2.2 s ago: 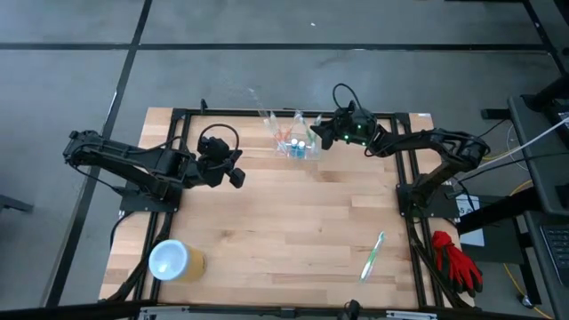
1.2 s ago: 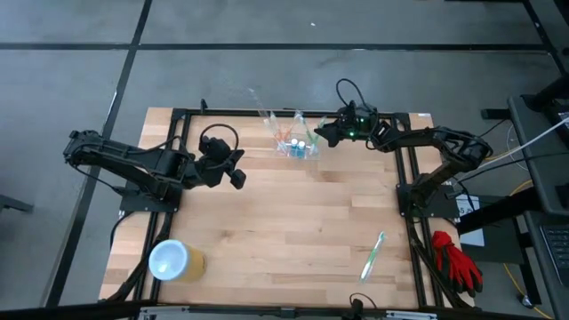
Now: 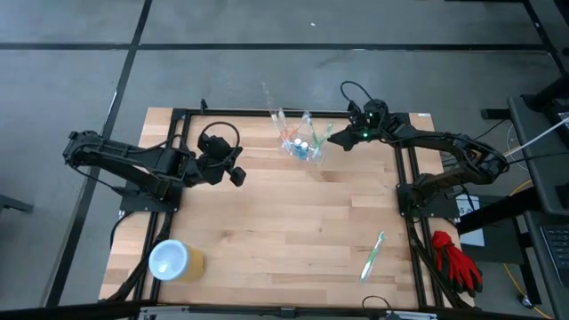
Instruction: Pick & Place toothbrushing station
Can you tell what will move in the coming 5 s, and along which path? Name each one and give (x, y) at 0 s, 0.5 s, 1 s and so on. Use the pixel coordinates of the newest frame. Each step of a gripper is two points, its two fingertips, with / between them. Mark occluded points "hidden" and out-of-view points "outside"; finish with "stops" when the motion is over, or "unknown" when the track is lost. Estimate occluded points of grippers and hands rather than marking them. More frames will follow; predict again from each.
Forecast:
clear toothbrush holder: (302, 150) (302, 150) (302, 150) (299, 149) (292, 147) stops
green wrapped toothbrush: (323, 140) (323, 140) (323, 140) (321, 139) (314, 133) (309, 129) stops
robot's left gripper: (243, 149)/(243, 149) (242, 146)/(242, 146) (240, 142)/(240, 142) (240, 140)/(240, 140) (240, 140)/(240, 140) (240, 140)/(240, 140) (234, 155)/(234, 156) (234, 159)/(234, 159) (232, 157)/(232, 157) stops
robot's right gripper: (327, 139)/(330, 136) (330, 146)/(335, 142) (332, 146)/(332, 146) (327, 149)/(327, 149) (314, 139)/(314, 139) (320, 134)/(320, 134) (333, 163)/(333, 163) (353, 215)/(355, 213) (349, 249)/(352, 247) (364, 261)/(370, 261) (374, 262)/(380, 261)

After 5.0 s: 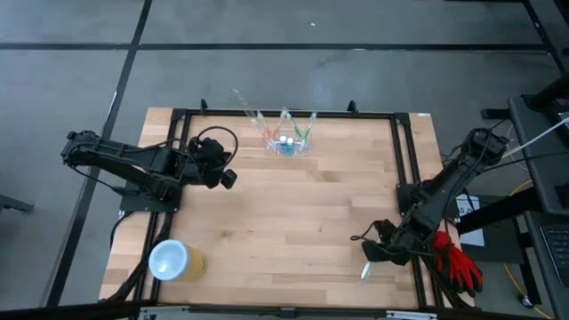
green wrapped toothbrush: (372, 257) (369, 256) (363, 252) (336, 207) (310, 157) (311, 131) (299, 127) (303, 127) (309, 130) stops
robot's left gripper: (232, 154)/(232, 154) (231, 153)/(232, 153) (232, 153)/(232, 153) (232, 150)/(232, 150) (232, 146)/(232, 146) (230, 140)/(230, 140) stops
robot's right gripper: (374, 262)/(380, 261) (370, 248)/(377, 247) (363, 242)/(363, 242) (339, 201)/(339, 201) (313, 151)/(313, 151) (315, 121)/(315, 121) (298, 118)/(298, 118) (307, 115)/(307, 115) (311, 123)/(311, 123) (310, 130)/(310, 130) (308, 132)/(308, 132)

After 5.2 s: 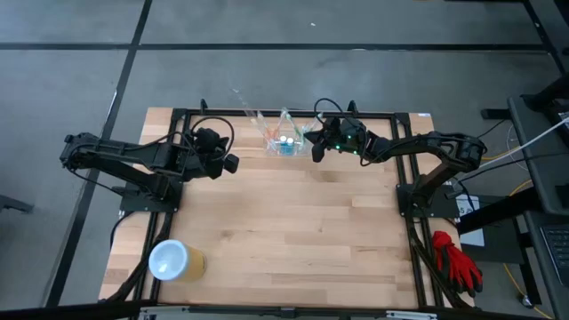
green wrapped toothbrush: (309, 129) (308, 129) (307, 130) (303, 130) (296, 130) stops
robot's left gripper: (229, 138)/(229, 138) (228, 138)/(229, 138) (229, 138)/(229, 138) (228, 138)/(229, 138) (228, 138)/(228, 138) (228, 139)/(229, 139) (251, 145)/(251, 145) (261, 143)/(261, 143) (244, 153)/(244, 153) (235, 163)/(235, 163) (230, 167)/(230, 167)
robot's right gripper: (304, 134)/(305, 133) (303, 135)/(306, 131) (300, 119)/(304, 116) (302, 129)/(305, 125) (303, 126)/(306, 123) (314, 132)/(317, 129) (318, 134)/(319, 131) (336, 140)/(336, 138) (358, 136)/(358, 134) (369, 133)/(369, 131) (381, 126)/(381, 124)

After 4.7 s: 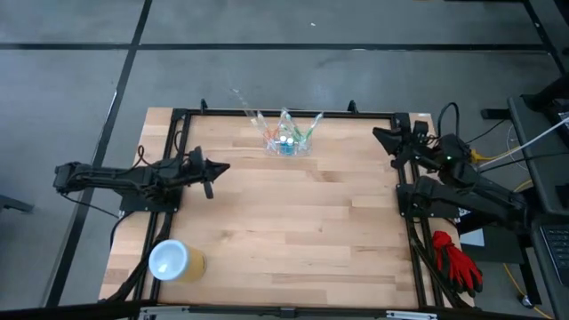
robot's right gripper: (372, 131)/(373, 129) (381, 126)/(382, 124) (369, 133)/(370, 130) (365, 150)/(366, 146) (361, 172)/(360, 168) (358, 182)/(357, 178) stops

